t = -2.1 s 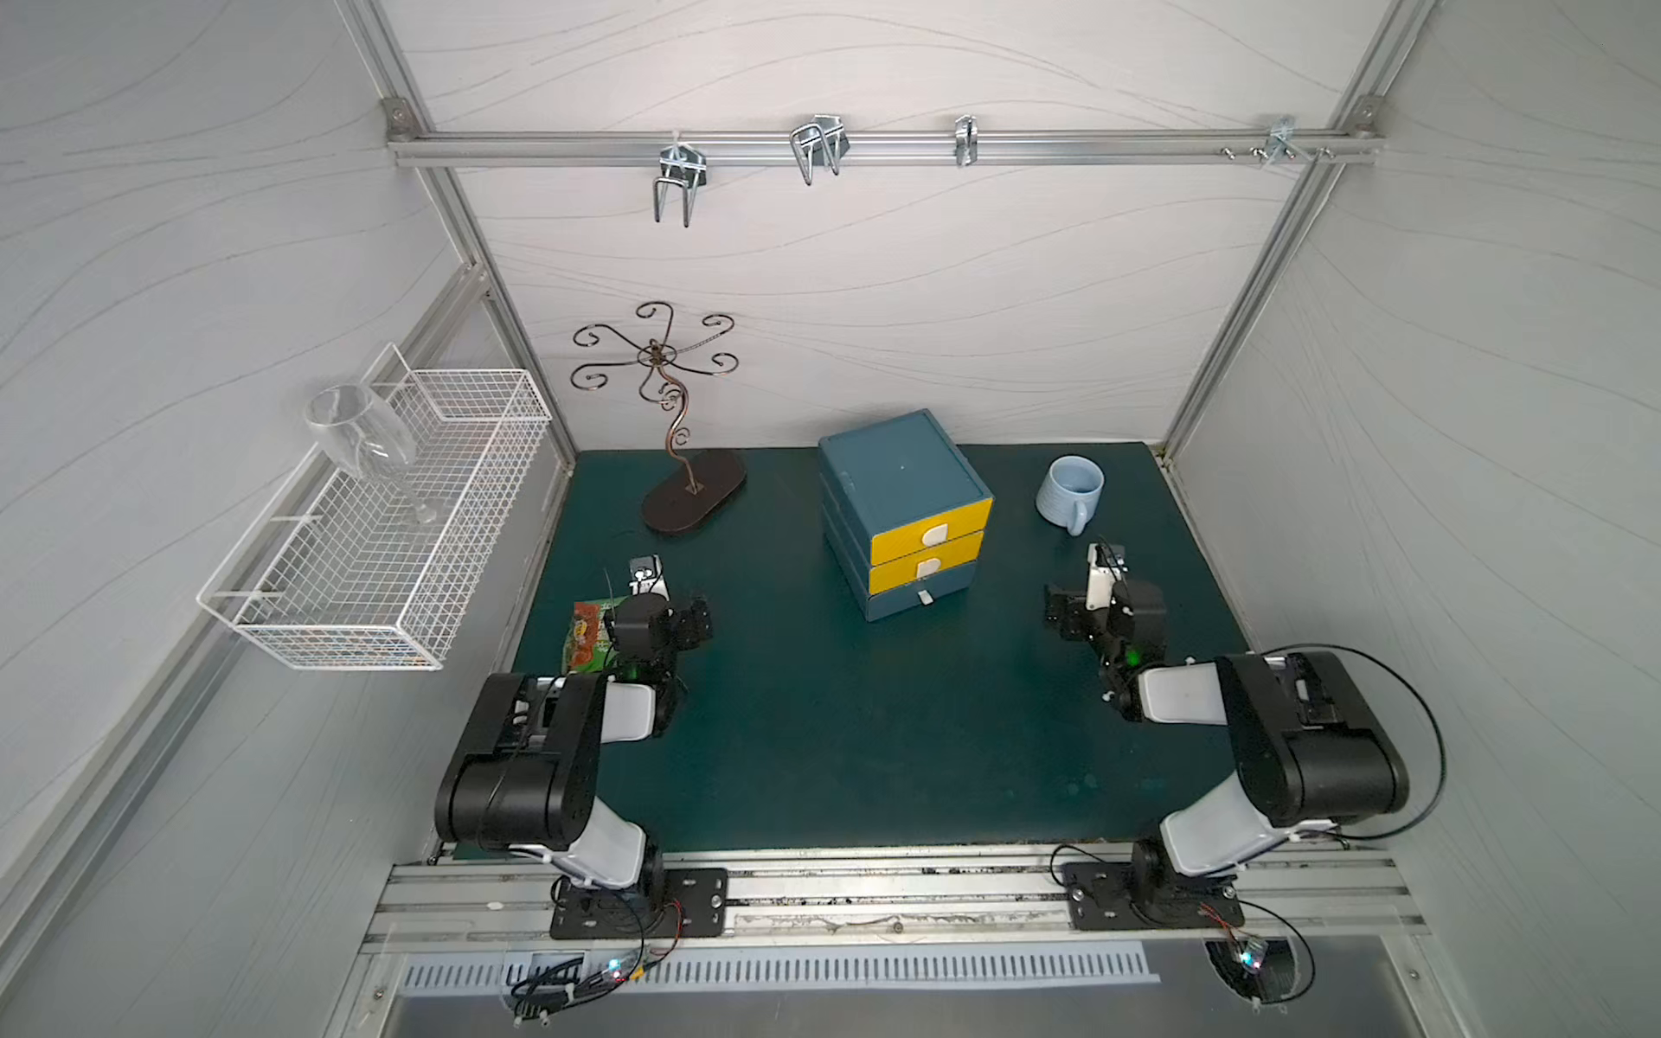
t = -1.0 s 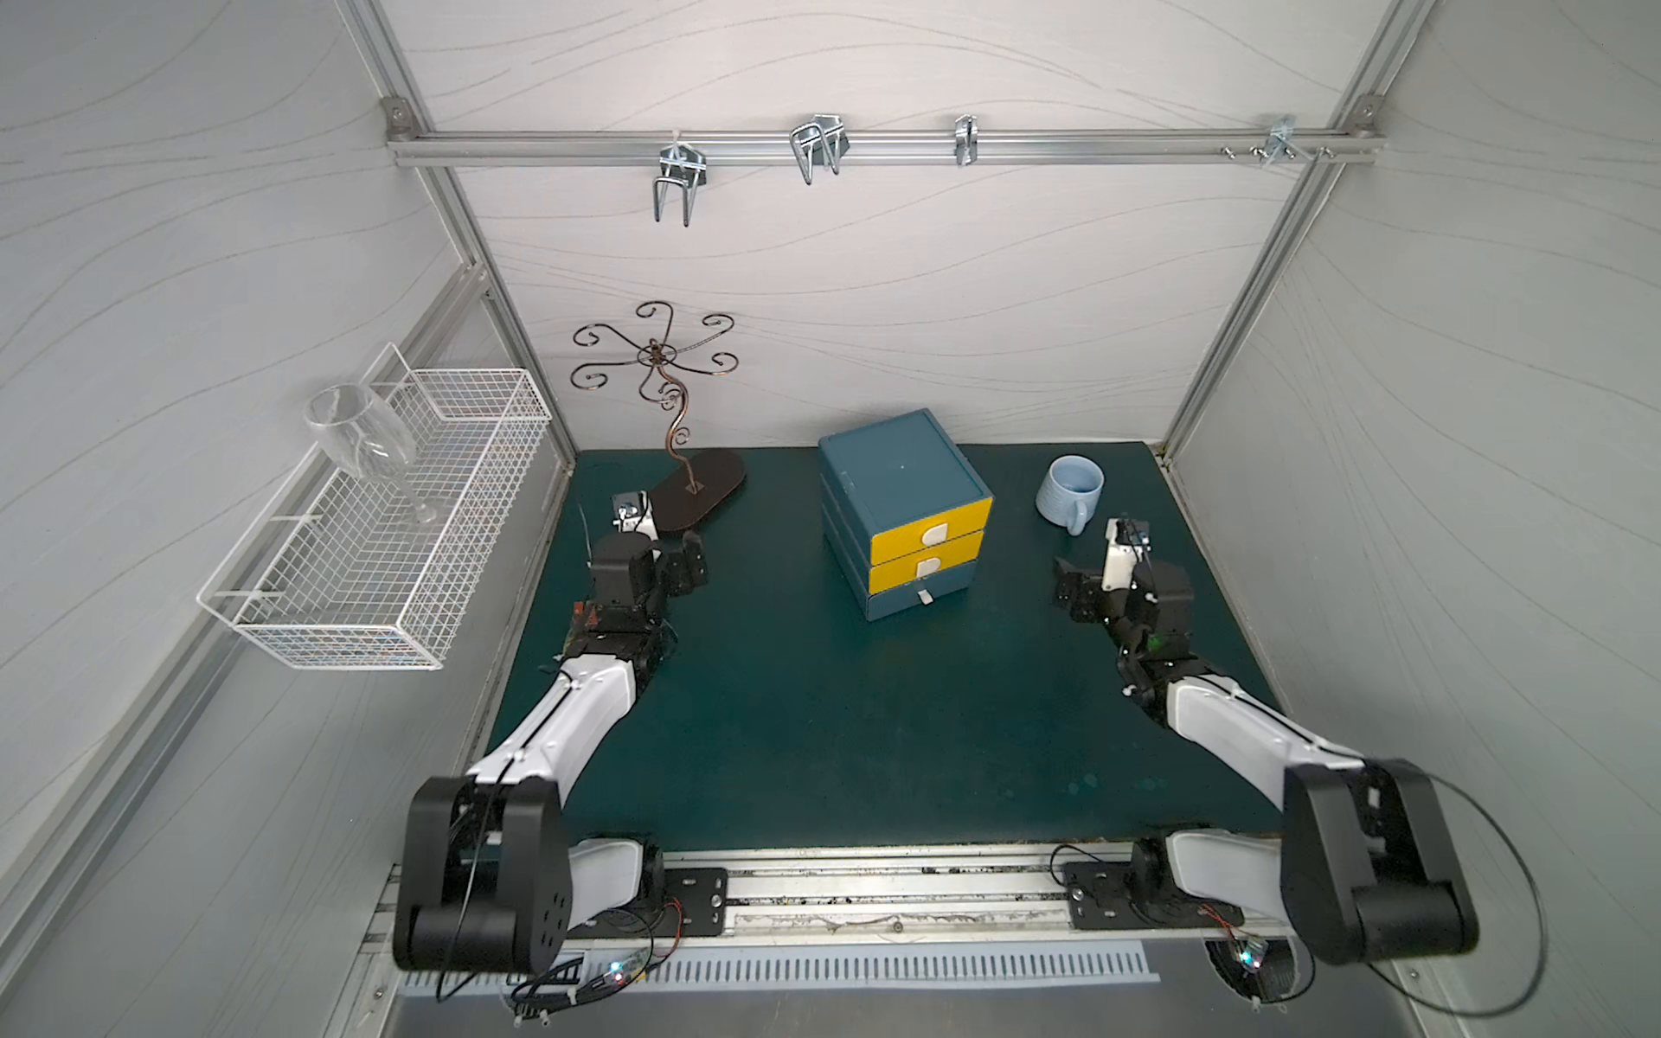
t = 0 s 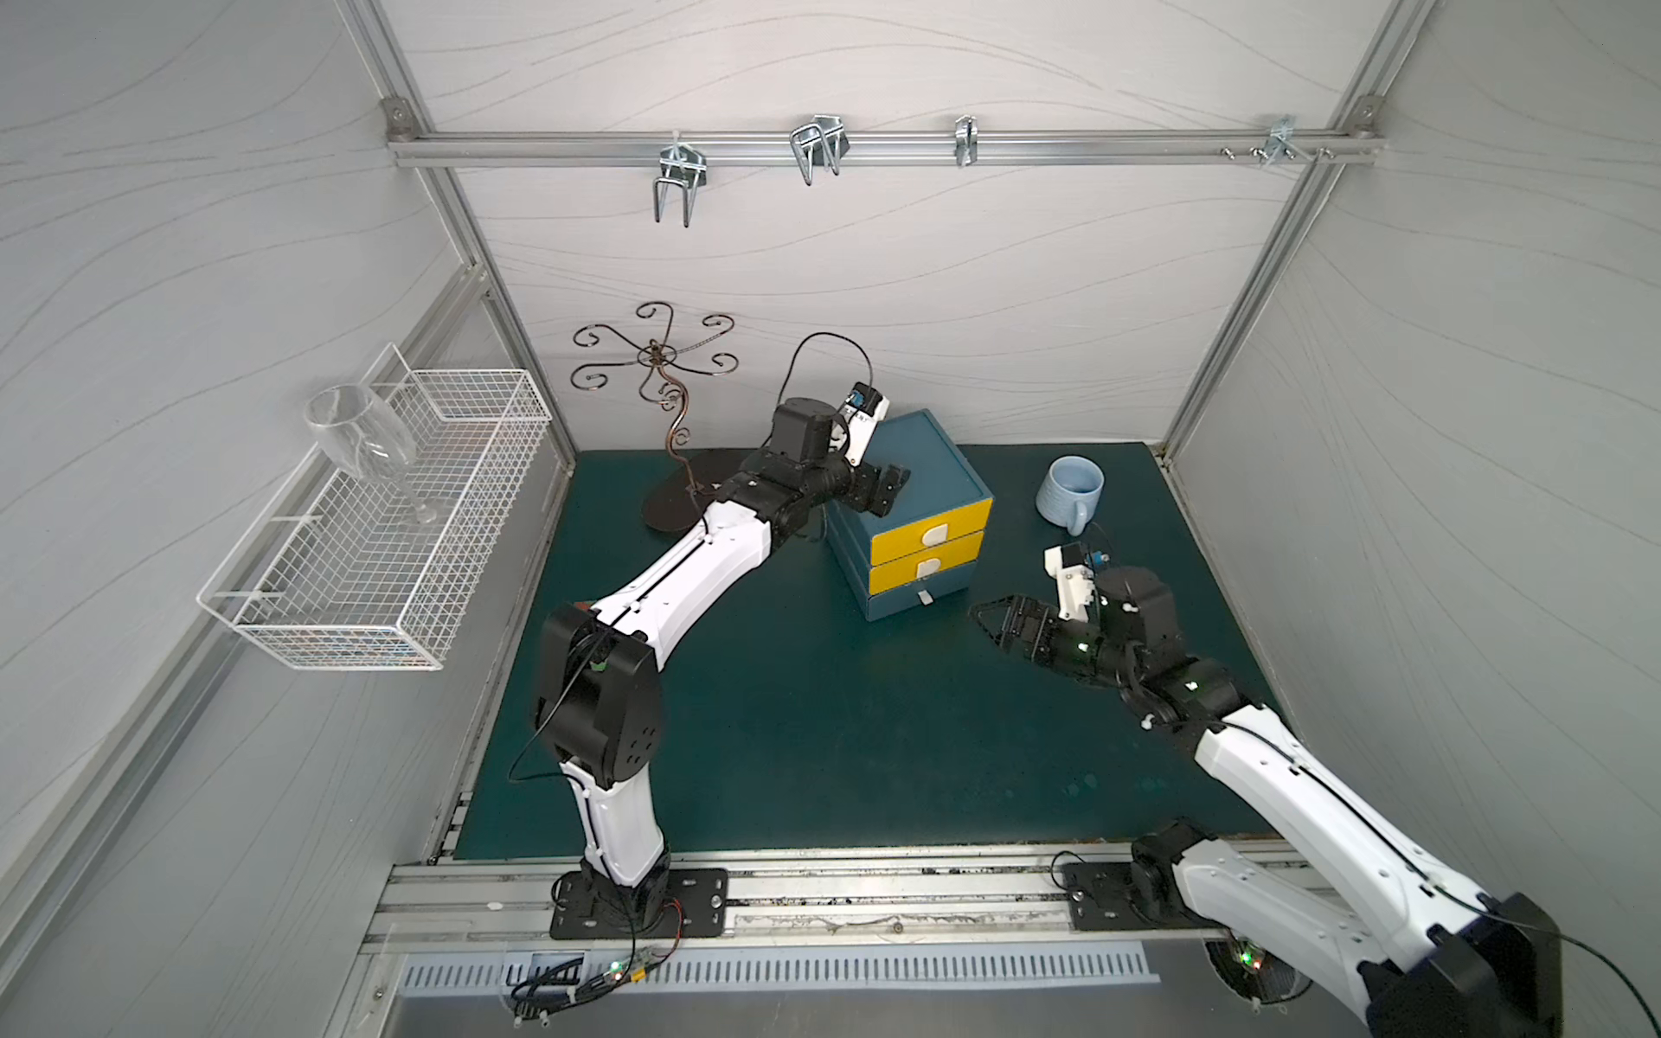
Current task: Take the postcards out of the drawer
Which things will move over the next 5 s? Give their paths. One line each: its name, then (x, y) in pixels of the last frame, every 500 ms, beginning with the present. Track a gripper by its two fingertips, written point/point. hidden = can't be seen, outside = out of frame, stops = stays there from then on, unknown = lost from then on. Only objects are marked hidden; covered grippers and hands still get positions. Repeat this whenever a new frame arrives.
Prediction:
robot's right gripper: (971, 612)/(1011, 629) (966, 592)/(1000, 621) (954, 557)/(978, 596) (943, 537)/(961, 579) (940, 529)/(955, 572) (934, 529)/(946, 570) (933, 525)/(941, 559) (931, 522)/(935, 546) (931, 521)/(933, 538) (937, 526)/(939, 542) (942, 524)/(944, 554)

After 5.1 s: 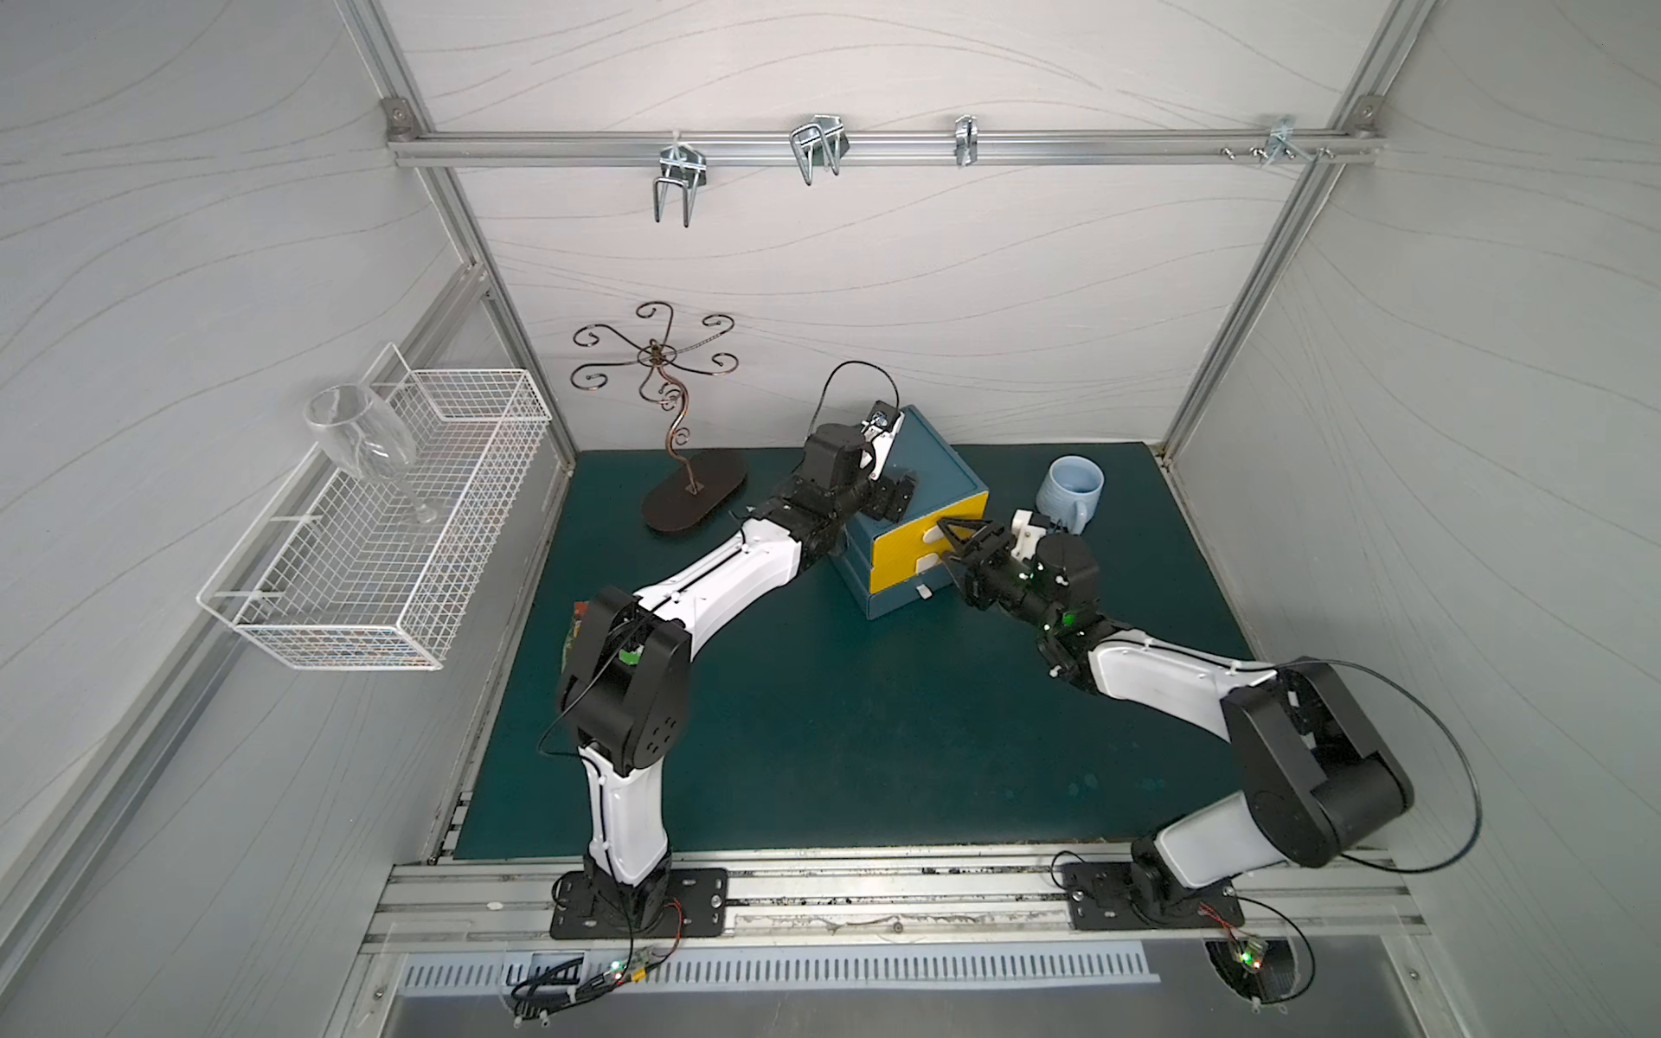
yellow drawer with white pull: (921, 519) (920, 518) (919, 517) (919, 516) (921, 517) (935, 536) (951, 556) stops
cream postcard with red print: hidden hidden hidden hidden hidden (923, 521) (940, 543) stops
robot's left gripper: (863, 447)/(916, 478) (852, 425)/(902, 451) (854, 418)/(901, 444) (858, 419)/(901, 445) (858, 419)/(901, 446) (858, 419)/(902, 447) (859, 419)/(903, 448) (859, 419)/(903, 448) (861, 419)/(908, 445) (858, 421)/(916, 446) (836, 539)/(893, 547)
robot's right gripper: (939, 522)/(942, 553) (935, 522)/(936, 552) (934, 521)/(936, 549) (933, 515)/(934, 540) (932, 520)/(933, 536) (955, 552)/(957, 567) (975, 587)/(977, 602) (984, 600)/(987, 616) (1022, 569)/(1031, 595) (982, 477)/(1015, 492) (930, 537)/(977, 534)

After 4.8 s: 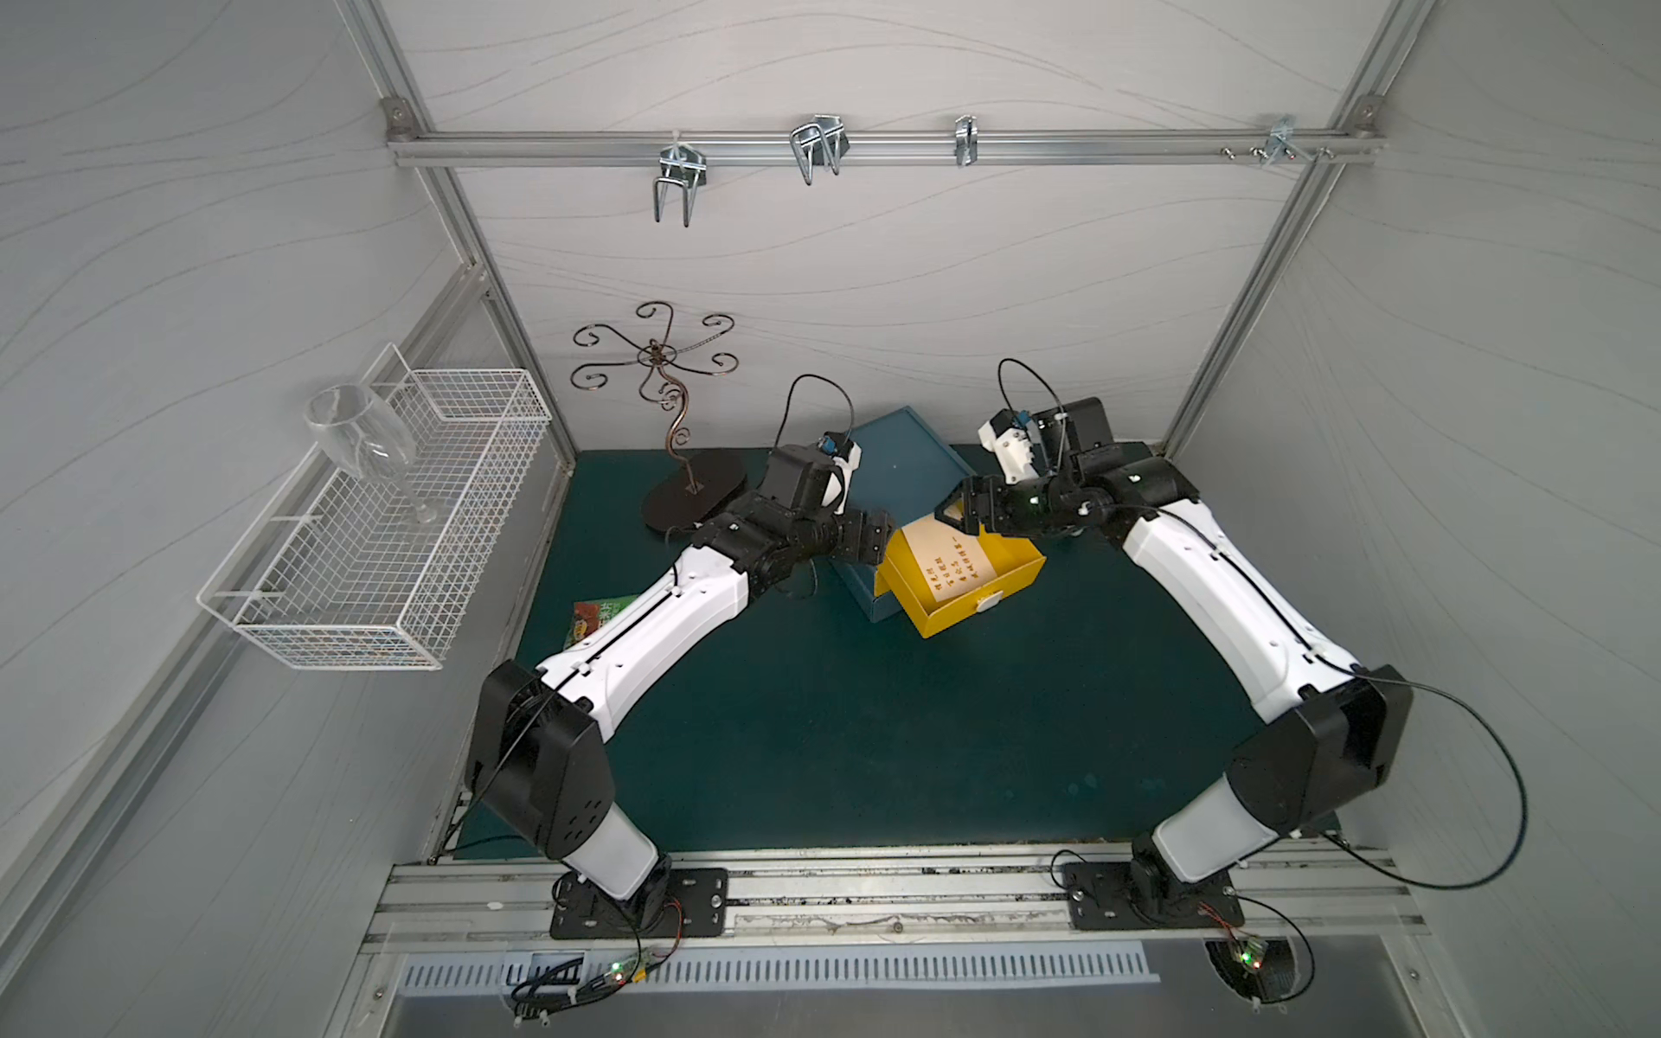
cream postcard with red print: (947, 550) (947, 550) (947, 553) (939, 558) (932, 561) (929, 561) (921, 563) stops
robot's left gripper: (837, 513)/(895, 525) (843, 547)/(899, 554) (857, 558)/(907, 565) (858, 559)/(908, 566) (858, 558)/(908, 565) (858, 558)/(908, 566) (859, 559)/(909, 566) (861, 561)/(911, 568) (860, 565)/(910, 572) (868, 570)/(914, 575) (871, 572)/(912, 576)
robot's right gripper: (937, 512)/(979, 515) (932, 546)/(984, 538) (928, 554)/(982, 543) (915, 554)/(966, 544) (914, 550)/(965, 541) (914, 558)/(966, 548) (901, 557)/(946, 552) (901, 542)/(939, 549) stops

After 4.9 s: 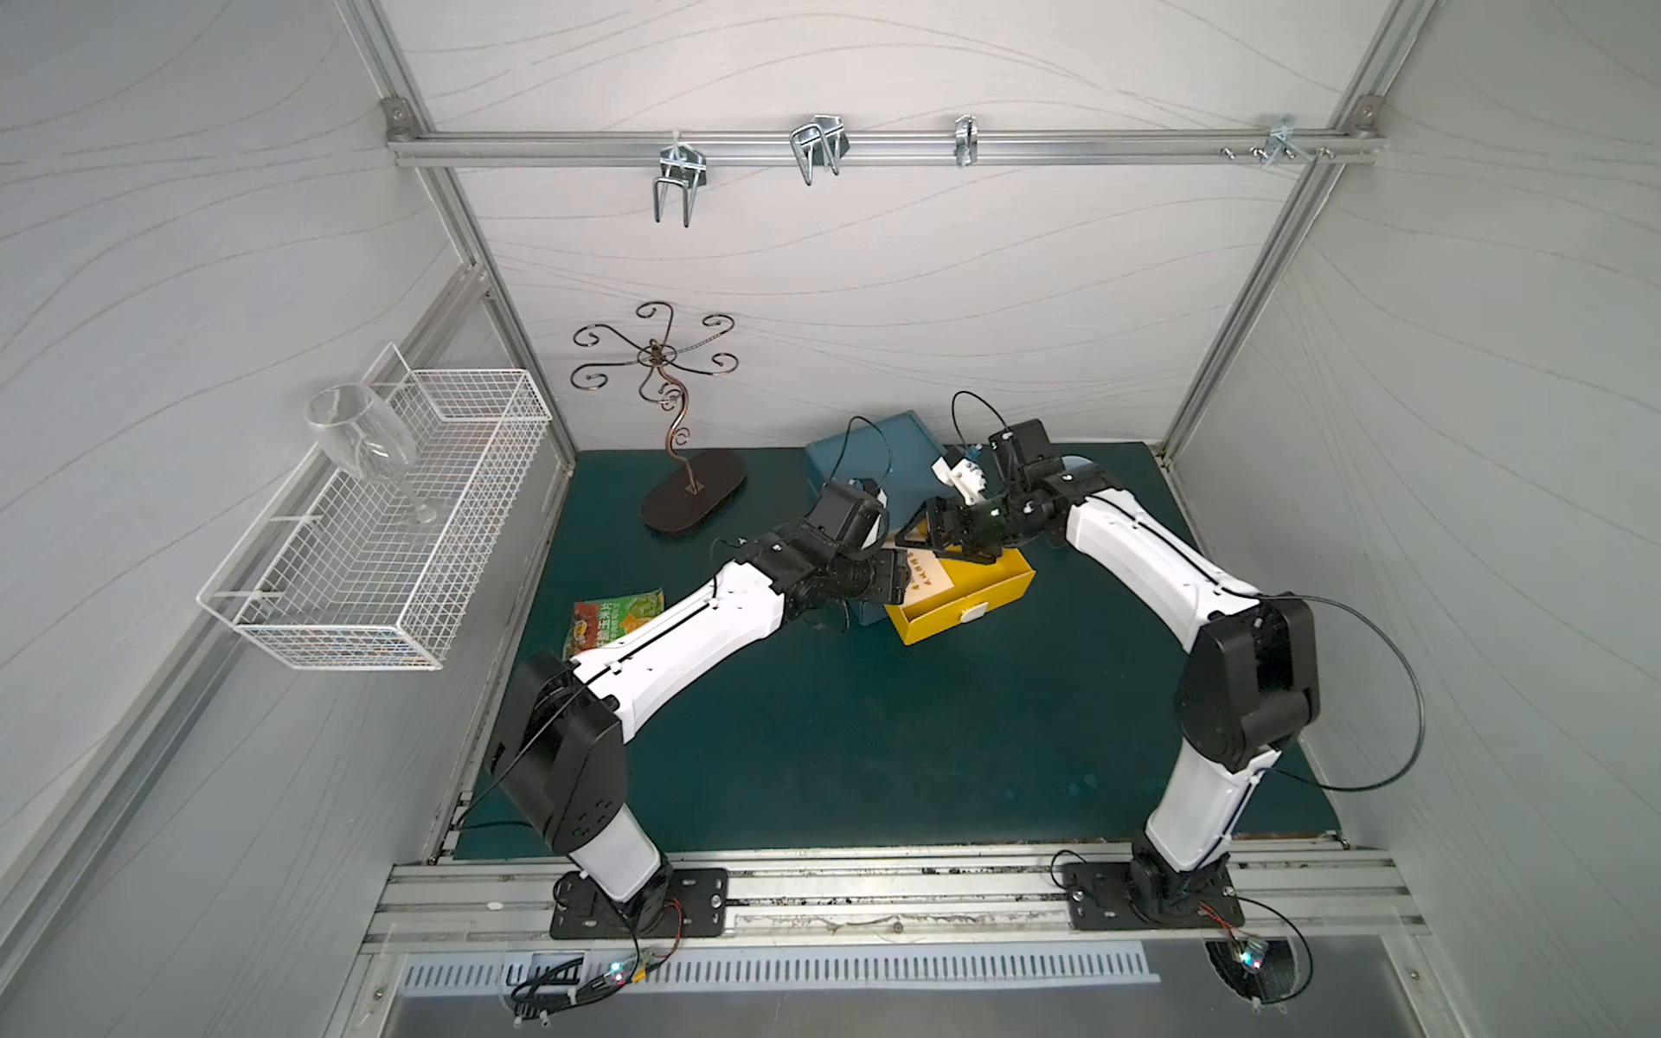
cream postcard with red print: (911, 568) (911, 566) (911, 564) (911, 561) (911, 561) (911, 561) (914, 561) (917, 559) (920, 554) (934, 530) (930, 551)
robot's left gripper: (871, 572)/(912, 576) (871, 572)/(913, 577) (870, 572)/(914, 577) (870, 572)/(916, 577) (870, 572)/(916, 577) (870, 572)/(917, 577) (870, 571)/(918, 576) (873, 572)/(921, 577) (872, 570)/(923, 576) (863, 555)/(920, 561) (808, 526)/(867, 526)
robot's right gripper: (896, 541)/(931, 552) (896, 528)/(927, 544) (899, 526)/(927, 547) (901, 510)/(925, 537) (906, 514)/(927, 545) (909, 509)/(926, 543) (906, 511)/(925, 538) (894, 548)/(909, 562) (912, 557)/(913, 557) (923, 541)/(924, 541) (947, 550)/(947, 550)

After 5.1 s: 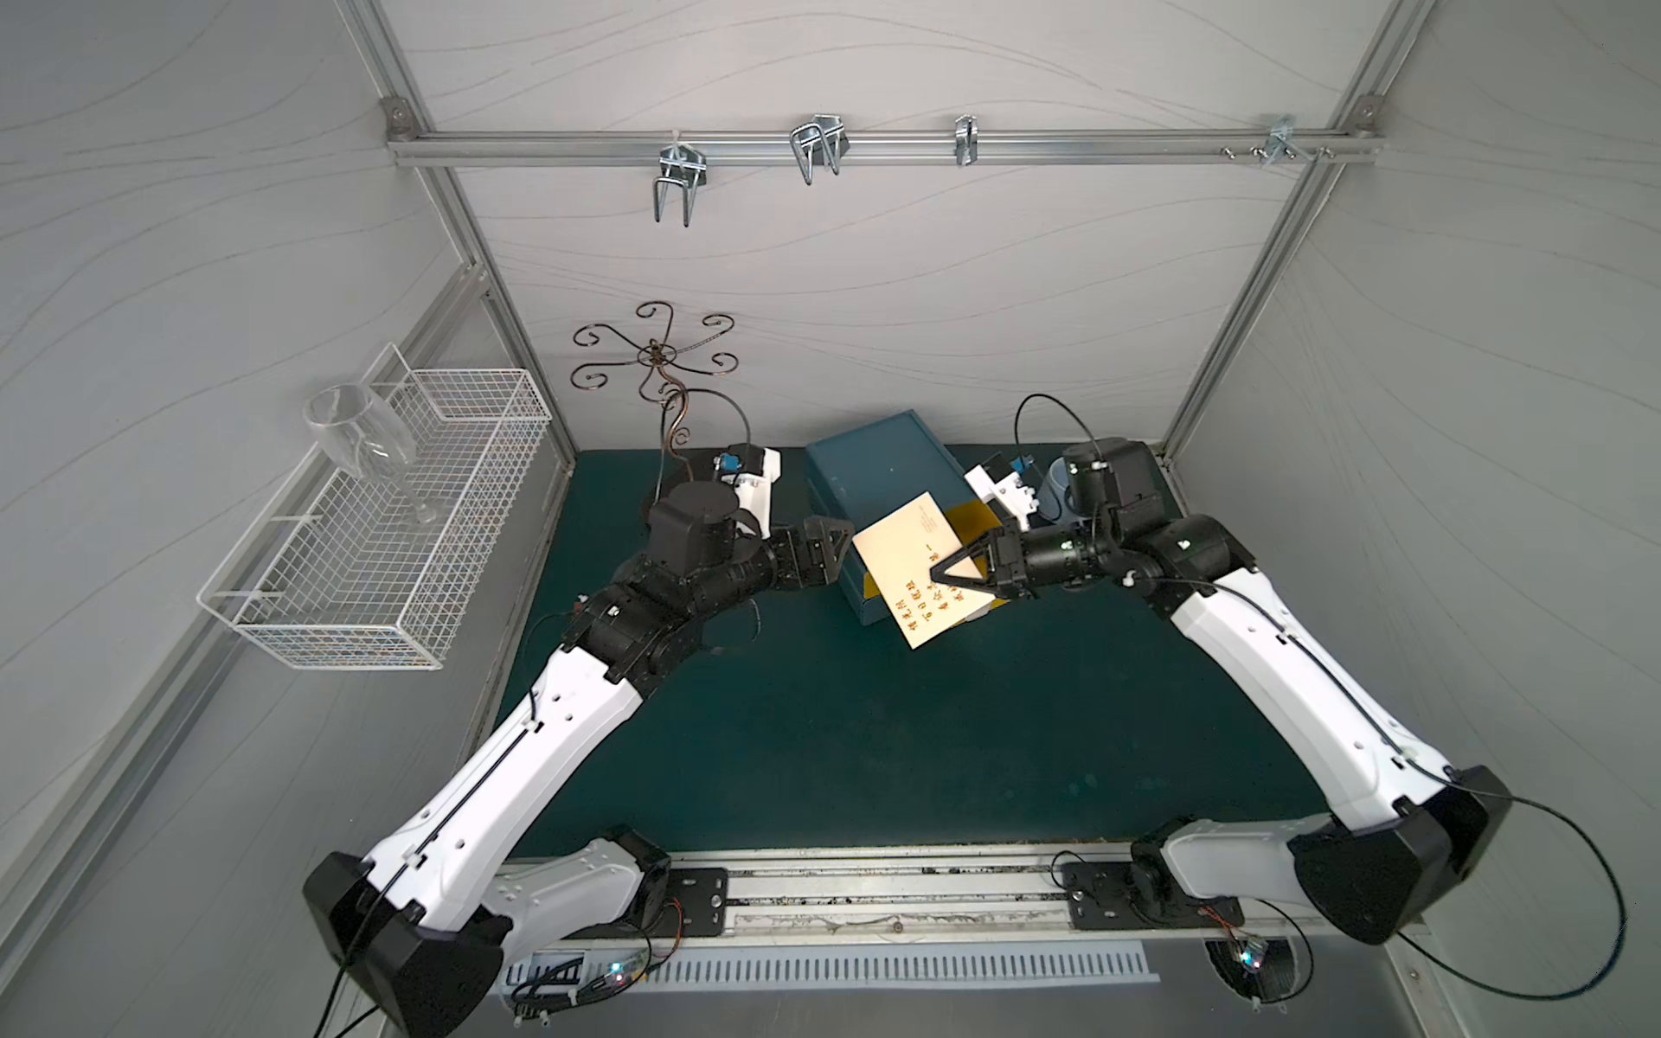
cream postcard with red print: (924, 568) (911, 586) (892, 591) (873, 596) (844, 644) (805, 716) (784, 752) stops
robot's left gripper: (796, 528)/(854, 528) (818, 582)/(854, 581) (865, 564)/(868, 563) (858, 572)/(859, 572) (831, 605)/(832, 604) (796, 685)/(797, 685) (769, 723)/(770, 723) (745, 727)/(774, 721) (761, 624)/(798, 619) (848, 431)/(886, 431) (893, 459)/(936, 471)
robot's right gripper: (933, 574)/(934, 574) (921, 604)/(922, 604) (898, 598)/(898, 598) (921, 584)/(923, 586) (959, 553)/(965, 560) (978, 546)/(984, 553) (983, 546)/(989, 553) (986, 547)/(992, 555) (1000, 572)/(1009, 579) (989, 642)/(1004, 649) (981, 614)/(996, 622)

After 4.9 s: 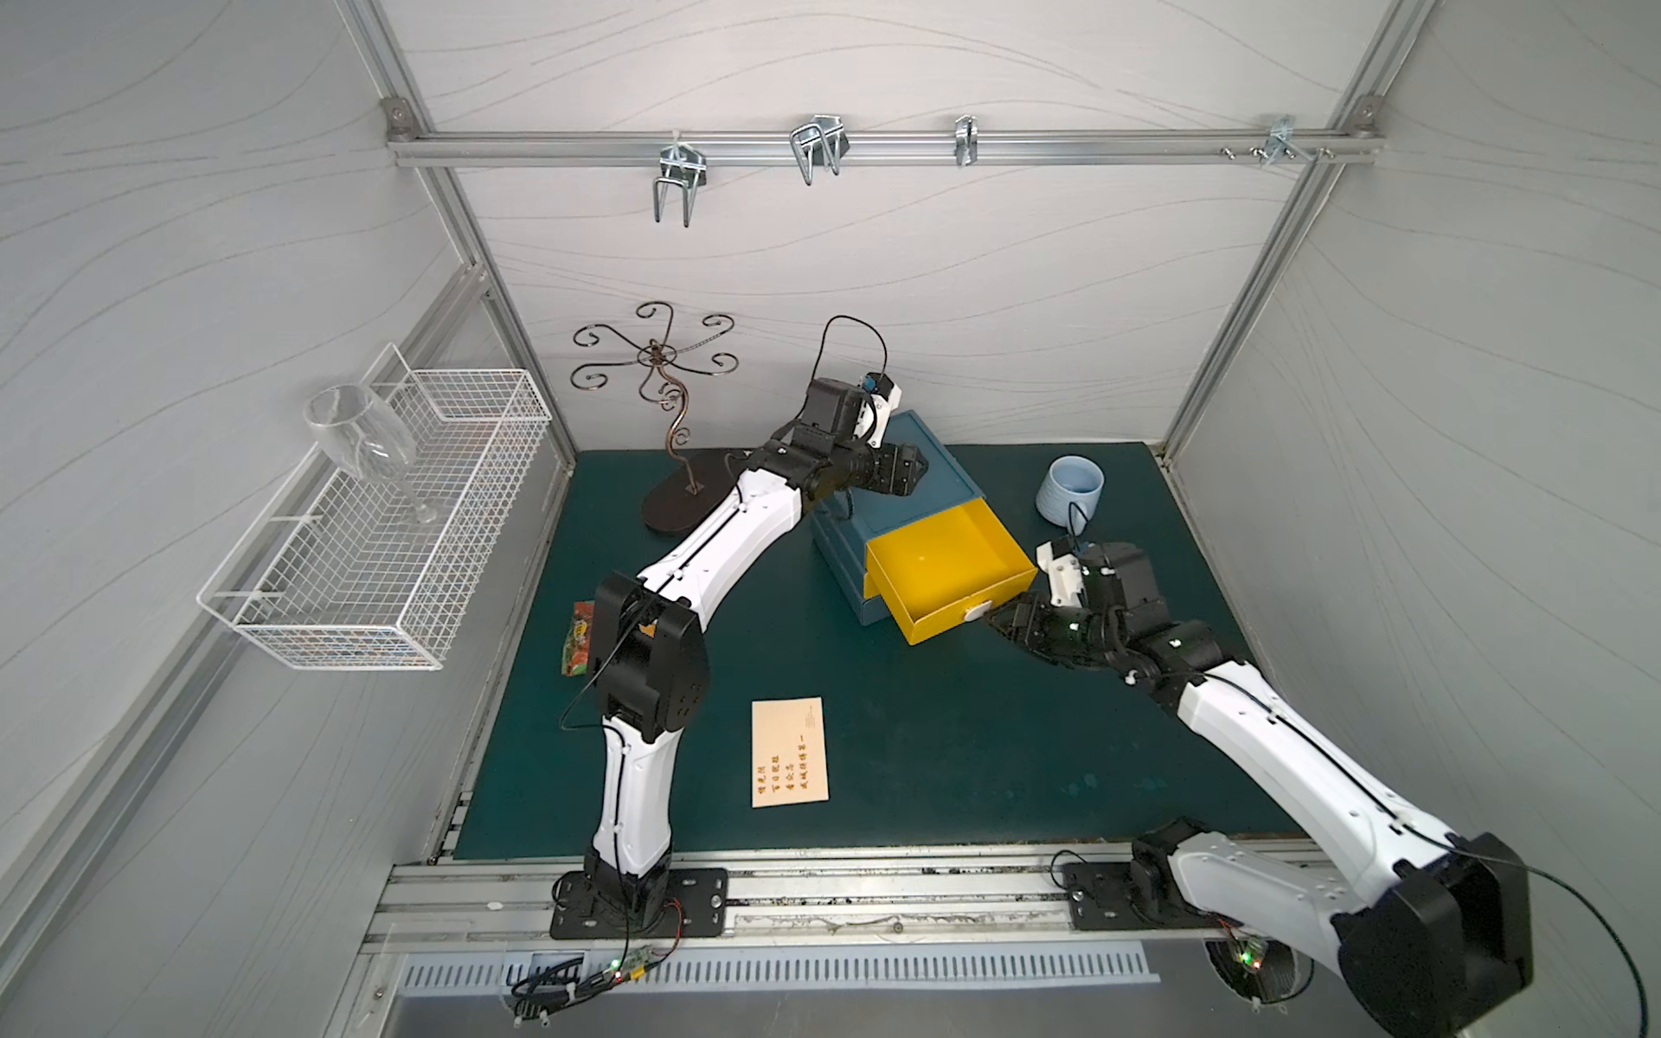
yellow drawer with white pull: (947, 568) (936, 550) (926, 537) (922, 529) stops
robot's right gripper: (984, 618)/(999, 626) (965, 595)/(979, 604) (947, 569)/(959, 577) (939, 552)/(950, 562) (935, 544)/(945, 554) (945, 544)/(959, 559) (935, 582)/(947, 605) (922, 573)/(926, 598) (919, 557)/(921, 581) (918, 562)/(918, 575) (927, 576)/(927, 589)

